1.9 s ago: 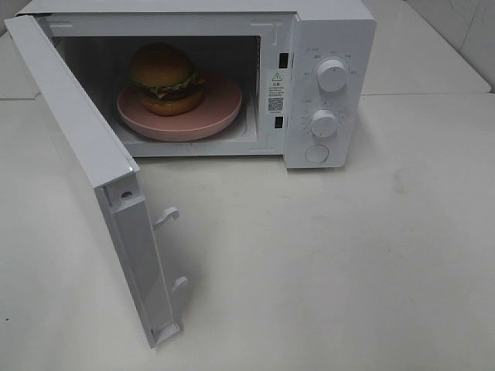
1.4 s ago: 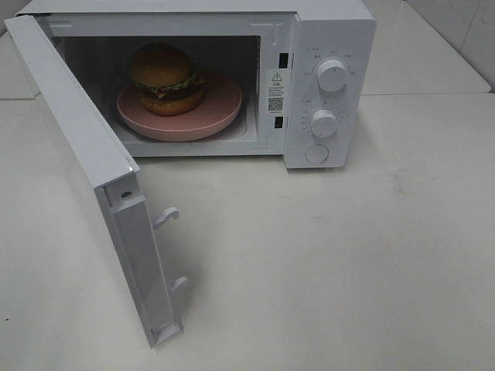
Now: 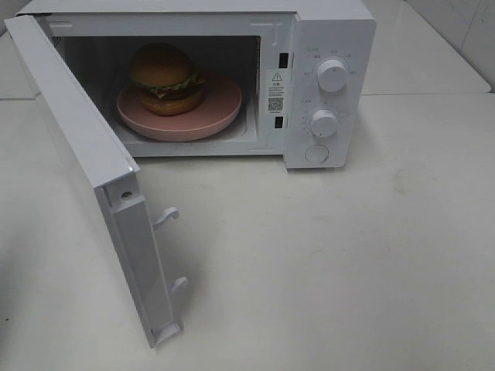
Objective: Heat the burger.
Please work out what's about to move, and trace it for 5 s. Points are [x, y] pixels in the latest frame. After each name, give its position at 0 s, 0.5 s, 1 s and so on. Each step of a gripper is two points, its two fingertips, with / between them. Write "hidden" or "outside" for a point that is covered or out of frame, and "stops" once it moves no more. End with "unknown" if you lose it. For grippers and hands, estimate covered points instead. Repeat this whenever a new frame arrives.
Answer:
white microwave door: [94, 172] [94, 172] [94, 172] [103, 168] [121, 147] [140, 122] [160, 97] stops
left gripper: outside outside outside [56, 130]/[60, 136] [90, 118]/[94, 123] [133, 103]/[137, 107] [175, 88]/[180, 90] [197, 92]/[202, 94] [234, 133]/[238, 137] [249, 196]/[249, 203] [156, 206]/[150, 215]

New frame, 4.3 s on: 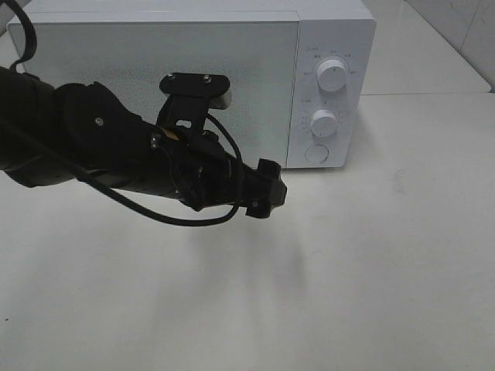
left gripper: [279, 189]/[282, 196] [204, 205]/[200, 213] [55, 199]/[49, 209] outside outside outside outside outside outside outside outside

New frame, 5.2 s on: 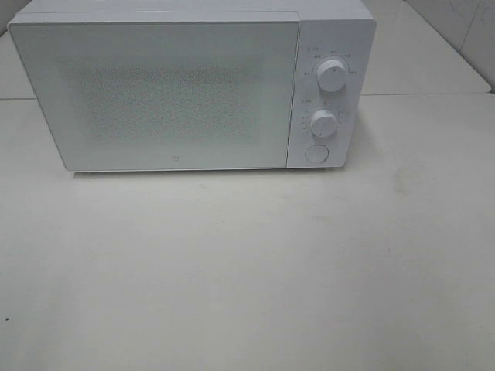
right gripper: outside outside outside [481, 87]/[491, 76] [466, 89]/[490, 83] [417, 124]/[476, 116] [374, 152]/[438, 148] [345, 141]/[405, 140] [317, 144]/[373, 144] [306, 130]/[357, 130] [304, 124]/[352, 124]

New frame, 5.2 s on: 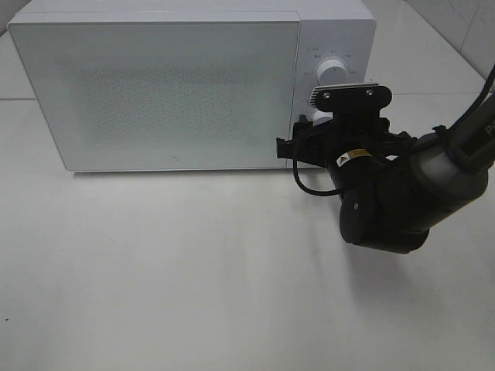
right gripper: [302, 121]/[350, 122] [303, 121]/[346, 123] [307, 121]/[342, 123] [310, 121]/[338, 124] [312, 115]/[336, 130] [318, 111]/[330, 134] [323, 111]/[325, 136] [325, 110]/[322, 138] [327, 109]/[320, 140] [331, 110]/[323, 146] [340, 112]/[335, 158]

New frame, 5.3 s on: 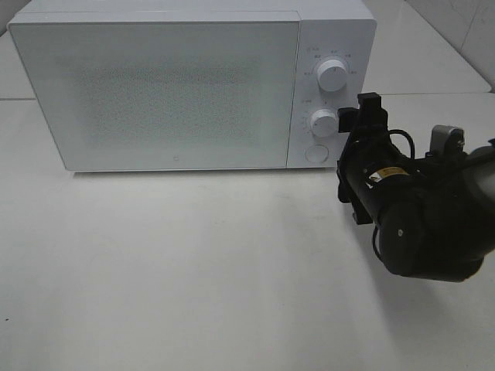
right gripper: [346, 114]/[342, 165] [360, 151]/[363, 196] [373, 188]/[384, 227] [404, 210]/[415, 246] outside outside outside outside outside outside [446, 131]/[448, 122]

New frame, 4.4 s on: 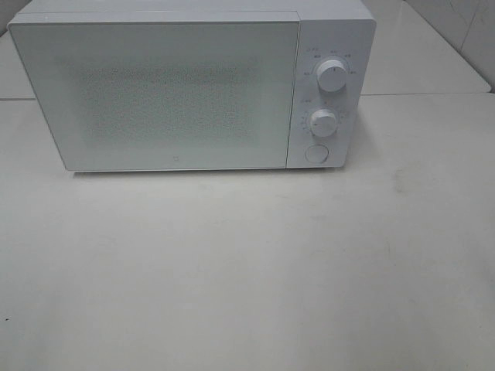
right gripper: outside [446, 131]/[448, 122] [412, 133]/[415, 124] [407, 151]/[411, 143] [399, 169]/[403, 162] [377, 192]/[382, 186] [347, 200]/[352, 197] [354, 184]/[357, 180] [366, 186]/[367, 180] [354, 190]/[354, 184] [343, 192]/[343, 186]

